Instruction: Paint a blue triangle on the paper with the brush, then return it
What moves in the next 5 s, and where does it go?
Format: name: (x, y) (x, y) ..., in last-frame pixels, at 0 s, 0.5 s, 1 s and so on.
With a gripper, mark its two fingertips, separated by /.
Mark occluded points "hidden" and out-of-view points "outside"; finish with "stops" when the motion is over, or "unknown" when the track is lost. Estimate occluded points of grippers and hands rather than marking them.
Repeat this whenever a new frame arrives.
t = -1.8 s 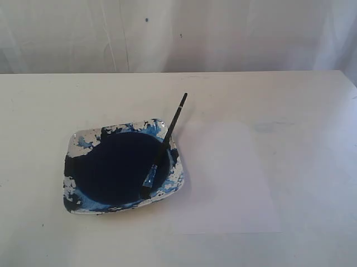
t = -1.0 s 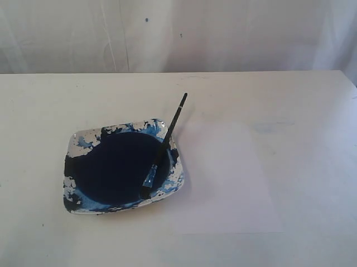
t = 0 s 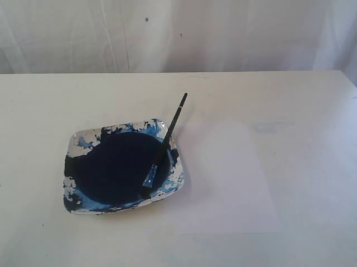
robot's left gripper: outside outside outside outside outside outside (64, 113)/(64, 114) (154, 172)/(155, 173) (199, 191)/(201, 193) (215, 204)/(216, 206) (206, 200)/(207, 202)

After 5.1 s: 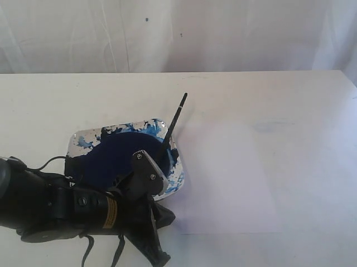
robot's right gripper: outside outside outside (243, 84)/(243, 84) (244, 86)/(244, 86) (215, 85)/(252, 100) (189, 91)/(225, 103) (171, 83)/(192, 96) (174, 95)/(195, 107) (170, 93)/(185, 104) (167, 97)/(179, 106)

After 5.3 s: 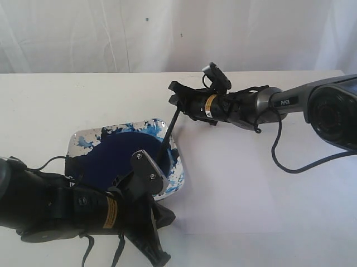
black paintbrush: (164, 147) (169, 146) (166, 139) (166, 98) (169, 96) (171, 96) (175, 94) (188, 97) (202, 99) (210, 104) (208, 112)
robot's right gripper: (169, 98)/(177, 105) (172, 99)/(175, 102) (168, 86)/(170, 88) (176, 40)/(178, 42) (181, 37)/(183, 39) (184, 39)/(186, 41) (172, 26)/(174, 28) (184, 34)/(186, 36) (208, 22)/(209, 25) (231, 39)/(232, 42) (230, 50)/(230, 54)

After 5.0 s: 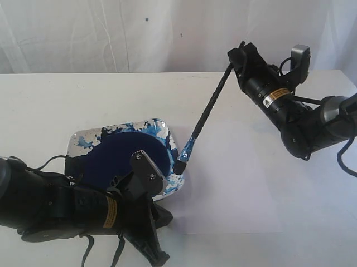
black paintbrush: (208, 112) (202, 117) (202, 119) (201, 116) (218, 118) (234, 120) (230, 123) (218, 120) (225, 106) (238, 92) (259, 78)
robot's right gripper: (230, 50)/(230, 54) (224, 53)/(225, 57) (223, 58)/(225, 60) (228, 56)/(230, 60) (242, 51)/(243, 55) (255, 53)/(256, 56) (239, 57)/(241, 59) (231, 58)/(233, 61) (231, 47)/(233, 49) (250, 32)/(254, 33) (278, 23)/(281, 25)

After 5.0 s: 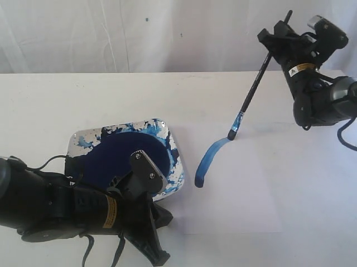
black paintbrush: (259, 78) (248, 91) (237, 104) (222, 113) (208, 116) (210, 119) (216, 119) (236, 118) (260, 116) (276, 108) (284, 86)
robot's right gripper: (278, 23)/(281, 25) (272, 11)/(275, 14) (228, 28)/(230, 29) (221, 47)/(223, 49) (215, 50)/(217, 52) (215, 60)/(217, 62) (222, 58)/(224, 60) (253, 58)/(255, 60) (277, 54)/(280, 56) (292, 45)/(295, 46) (321, 27)/(324, 30)

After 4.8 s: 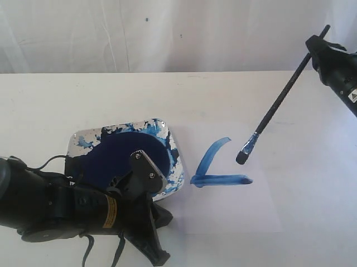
black paintbrush: (280, 99) (291, 67) (269, 77) (268, 87) (267, 95) (269, 102) (270, 109) (271, 113) (260, 91) (252, 75) (255, 70)
robot's right gripper: (309, 38)/(311, 40) (327, 11)/(329, 14) (299, 26)/(302, 29) (297, 37)/(300, 40) (292, 45)/(295, 48) (286, 45)/(289, 47) (277, 52)/(281, 54) (278, 53)/(282, 55) (269, 27)/(273, 29) (272, 2)/(275, 5) (284, 6)/(286, 9)

